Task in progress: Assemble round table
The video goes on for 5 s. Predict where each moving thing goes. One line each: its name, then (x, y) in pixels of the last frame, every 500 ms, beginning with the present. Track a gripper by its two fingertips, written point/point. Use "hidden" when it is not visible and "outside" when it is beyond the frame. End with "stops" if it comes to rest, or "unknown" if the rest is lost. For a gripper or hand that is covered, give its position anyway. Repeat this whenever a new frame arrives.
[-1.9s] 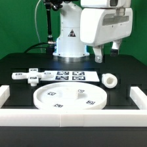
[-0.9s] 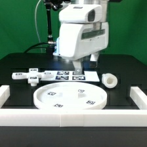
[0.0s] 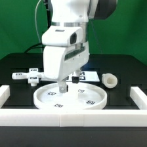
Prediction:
white round tabletop: (70, 97) (70, 97) (70, 97) (75, 98) (81, 99) (89, 99) (98, 100) (99, 100) stops
gripper: (64, 92)/(74, 84) (65, 99)/(74, 90) (66, 98)/(73, 92) (67, 98)/(73, 92) (77, 100)/(81, 94) (91, 101)/(94, 95) (97, 101)/(100, 95) (94, 101)/(101, 92) (91, 80)/(102, 73) (93, 77)/(107, 72) (91, 76)/(112, 74)

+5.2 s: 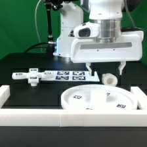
white cylindrical table leg: (109, 80) (109, 80) (109, 80) (109, 80) (109, 80) hidden hidden (111, 72) (112, 64) (113, 62) (113, 61)
gripper: (94, 76)/(116, 75) (97, 75)/(119, 74) (99, 74)/(121, 73) (98, 75)/(119, 75) (99, 78)/(119, 78) (100, 84)/(121, 84) (104, 84)/(117, 84) (104, 71)/(117, 71) (106, 69)/(119, 68) (108, 60)/(123, 58) (107, 61)/(123, 59)

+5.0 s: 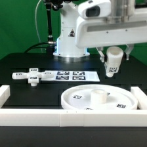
white cylindrical table leg: (113, 61) (110, 59) (107, 67) (104, 71) (101, 76) (100, 79) (99, 81) stops
gripper: (107, 61)/(123, 59) (105, 56)/(121, 54) (99, 61)/(116, 60) (94, 66)/(110, 65) (94, 70)/(110, 69) (94, 75)/(109, 74) (90, 75)/(112, 74) (88, 64)/(114, 62) (88, 66)/(113, 65) (88, 70)/(113, 67) (85, 72)/(110, 69)

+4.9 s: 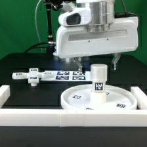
gripper: (85, 72)/(110, 69) (91, 72)/(106, 70) (92, 71)/(108, 71) (95, 71)/(106, 72) (99, 70)/(106, 73) (104, 70)/(100, 73) (105, 70)/(96, 74) (105, 69)/(97, 75) (98, 70)/(105, 75) (94, 71)/(110, 74) (93, 72)/(117, 72)

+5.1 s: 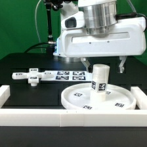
gripper: (93, 72)/(117, 72) (91, 74)/(116, 70) (91, 75)/(113, 69) (100, 77)/(114, 71) (100, 78)/(108, 71) (103, 80)/(103, 73) (105, 81)/(97, 73) (103, 79)/(97, 74) (102, 79)/(98, 75) (97, 79)/(104, 75) (95, 78)/(106, 76)

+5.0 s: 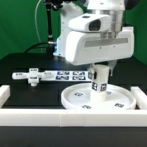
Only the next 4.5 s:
gripper: (95, 78)/(106, 76) (91, 77)/(107, 76) (91, 76)/(106, 77) (93, 76)/(105, 77) (97, 75)/(103, 79) (97, 75)/(106, 80) (94, 76)/(111, 79) (91, 77)/(115, 77) (91, 78)/(116, 76) (92, 80)/(113, 75)

